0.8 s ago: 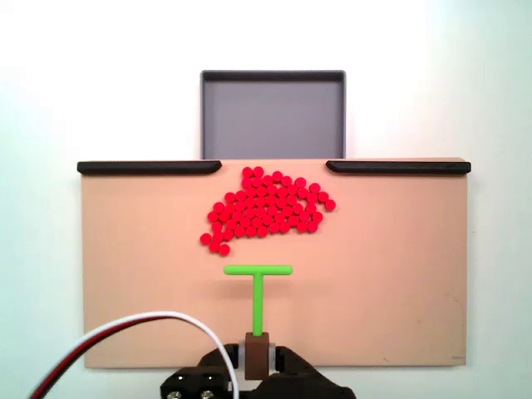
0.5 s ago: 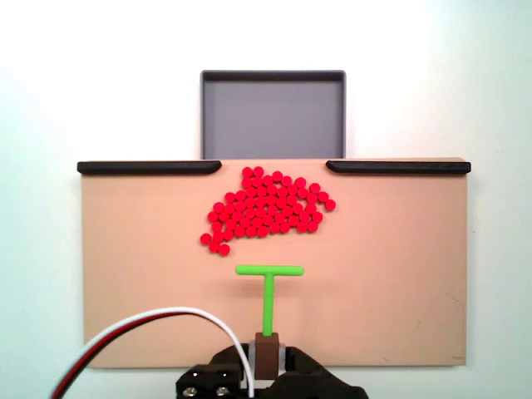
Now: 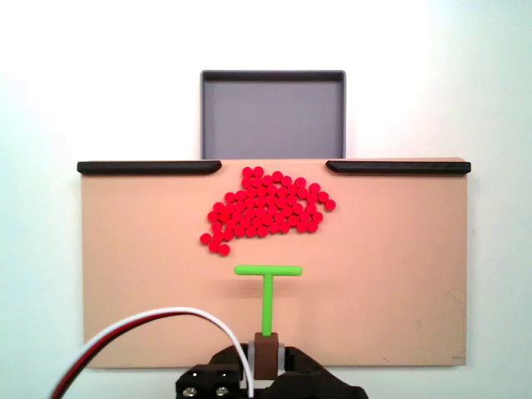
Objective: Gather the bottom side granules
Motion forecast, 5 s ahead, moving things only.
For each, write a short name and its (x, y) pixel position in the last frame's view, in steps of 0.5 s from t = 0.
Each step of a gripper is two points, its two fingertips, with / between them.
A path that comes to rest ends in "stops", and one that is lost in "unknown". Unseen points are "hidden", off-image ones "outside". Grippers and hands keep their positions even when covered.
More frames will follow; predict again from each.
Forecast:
green T-shaped pusher with brown handle: (267, 321) (267, 321) (266, 321) (265, 321) (251, 322) (234, 323) (227, 320) (221, 318) (214, 316) (214, 312) (213, 302)
black robot gripper: (251, 352)/(281, 353) (251, 352)/(281, 353) (250, 352)/(280, 353) (249, 352)/(279, 353) (234, 353)/(264, 355) (215, 354)/(246, 357) (210, 352)/(239, 354) (204, 350)/(233, 351) (199, 347)/(226, 348) (199, 343)/(226, 344) (199, 334)/(226, 334)

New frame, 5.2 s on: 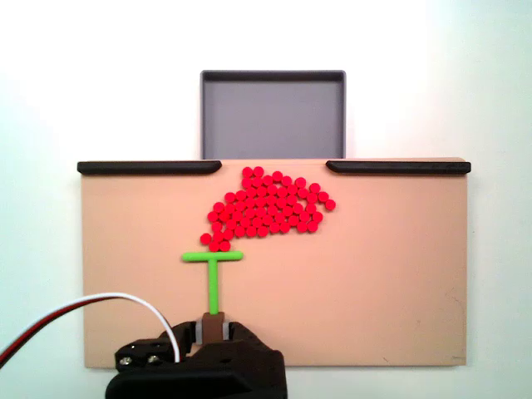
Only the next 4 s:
green T-shaped pusher with brown handle: (213, 298) (214, 282) (227, 298) (253, 291) (278, 284) (279, 291) (279, 298) (281, 298) (288, 299)
black robot gripper: (199, 329)/(226, 330) (200, 313)/(228, 313) (211, 329)/(239, 331) (237, 322)/(266, 324) (263, 315)/(293, 317) (264, 322)/(293, 323) (265, 328)/(294, 330) (265, 328)/(295, 330) (273, 329)/(303, 331)

